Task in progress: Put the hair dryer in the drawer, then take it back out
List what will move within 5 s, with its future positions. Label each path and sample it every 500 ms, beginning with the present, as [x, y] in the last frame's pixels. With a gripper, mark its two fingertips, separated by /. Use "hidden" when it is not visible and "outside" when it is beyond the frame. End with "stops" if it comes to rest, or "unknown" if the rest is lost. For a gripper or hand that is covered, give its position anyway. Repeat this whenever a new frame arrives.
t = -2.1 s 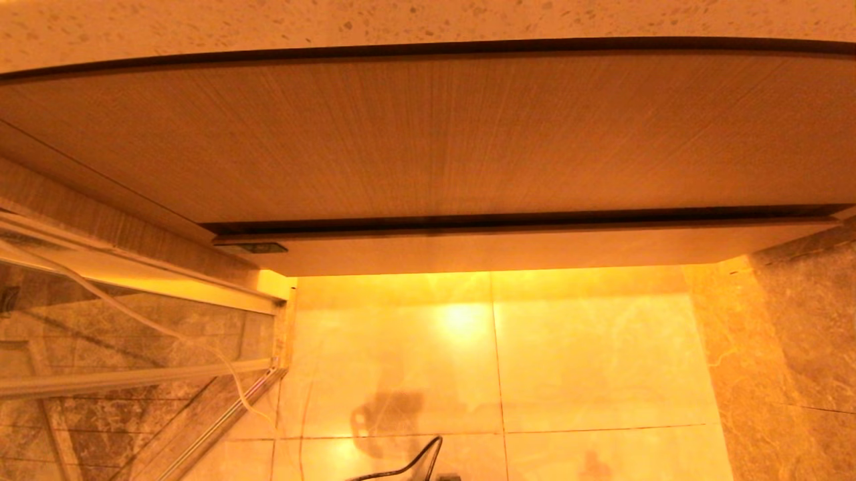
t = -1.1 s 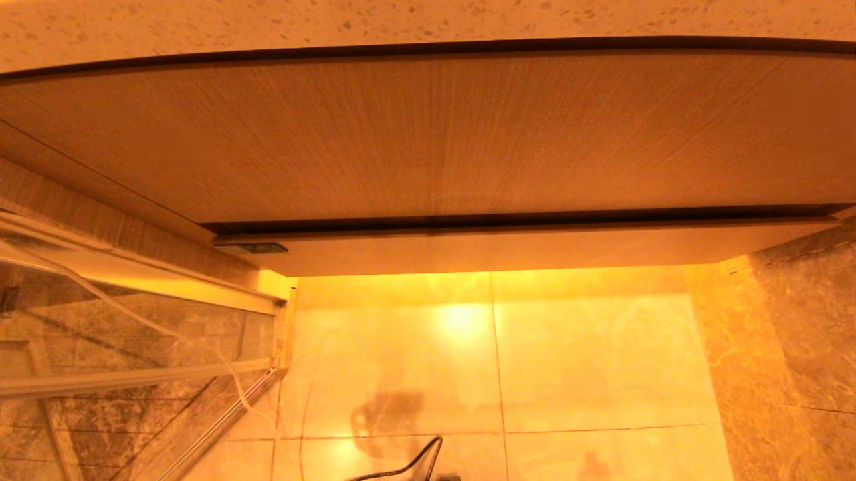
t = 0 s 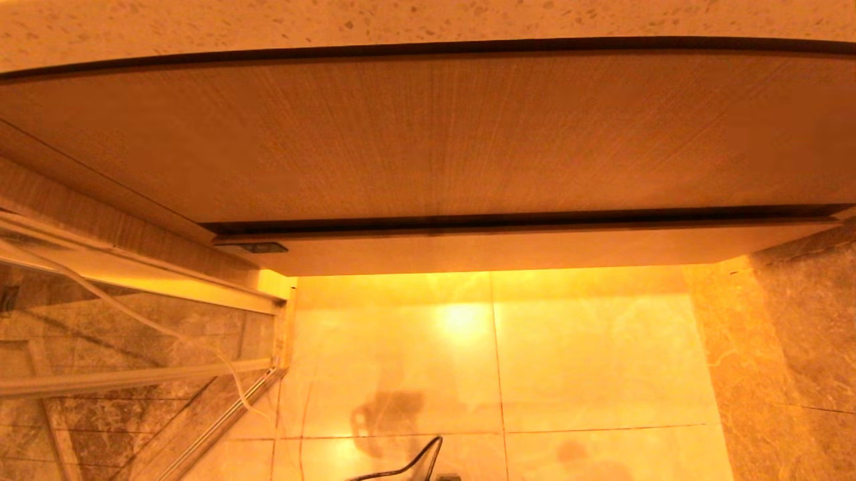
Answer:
robot's right gripper: outside outside outside [749, 420]/[748, 417] [735, 366]/[734, 363] [697, 378]/[688, 331] [645, 354]/[638, 284] [602, 320]/[603, 249] [581, 298]/[587, 231] [571, 278]/[584, 214] [567, 274]/[582, 212]

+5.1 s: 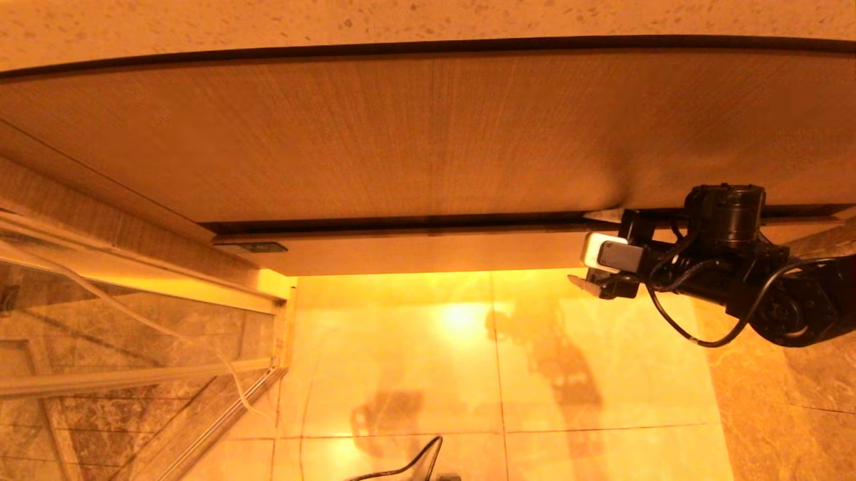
wooden drawer: [522, 190] [522, 207] [523, 229] [525, 282] [527, 328] [528, 342] stops
robot's right gripper: [567, 275]/[581, 213] [570, 292]/[582, 230] [602, 340]/[600, 275] [694, 344]/[664, 264] [820, 377]/[775, 264] outside outside outside outside stops

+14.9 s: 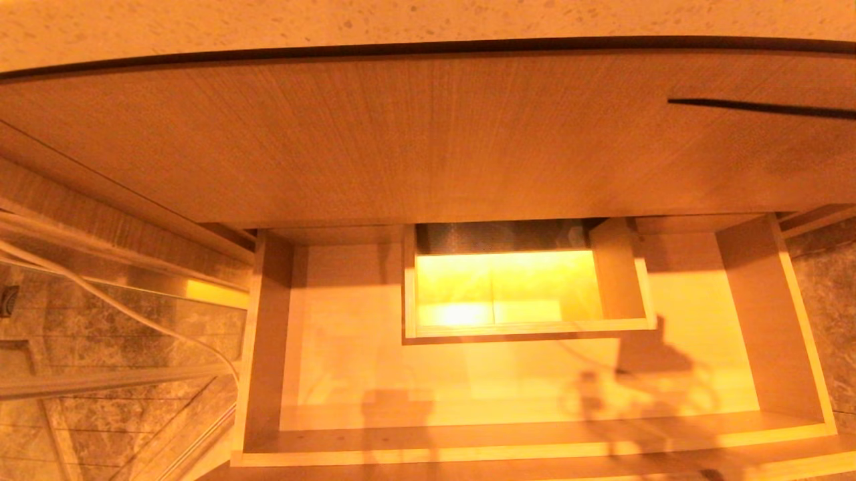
white hair dryer: hidden hidden [853, 375] [825, 372] [797, 368] [763, 370] [739, 386] [732, 396] [715, 391] [701, 396] [685, 385]
robot's right gripper: outside outside outside outside outside outside outside outside outside outside [833, 401]/[832, 395]

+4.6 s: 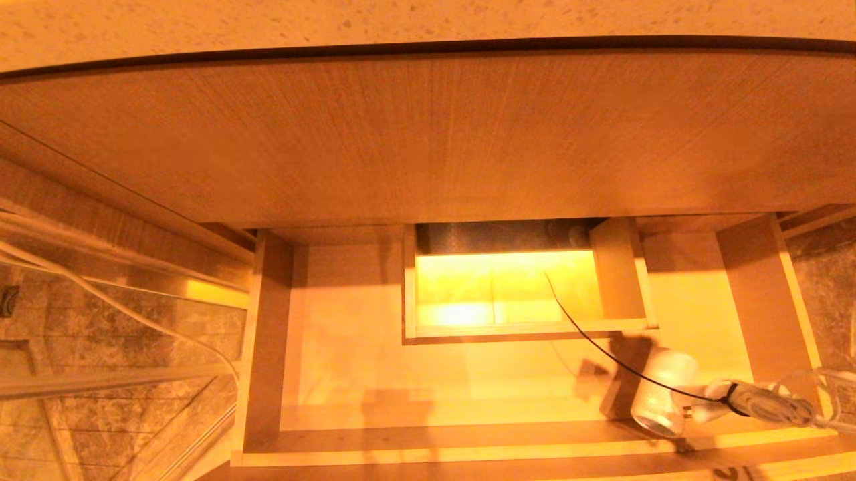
white hair dryer: [698, 397] [682, 382] [672, 374] [675, 380] [682, 382] [685, 380] [687, 377] [685, 373] [675, 369] [667, 368] [667, 368]
robot's right gripper: outside [824, 396]/[823, 390] [786, 377]/[786, 371] [779, 373]/[779, 369] [783, 364]/[784, 360] [788, 361]/[789, 357] [793, 356]/[794, 353] [794, 346]/[795, 343] [777, 356]/[788, 335] [776, 360]/[794, 328] [820, 327]/[820, 326]

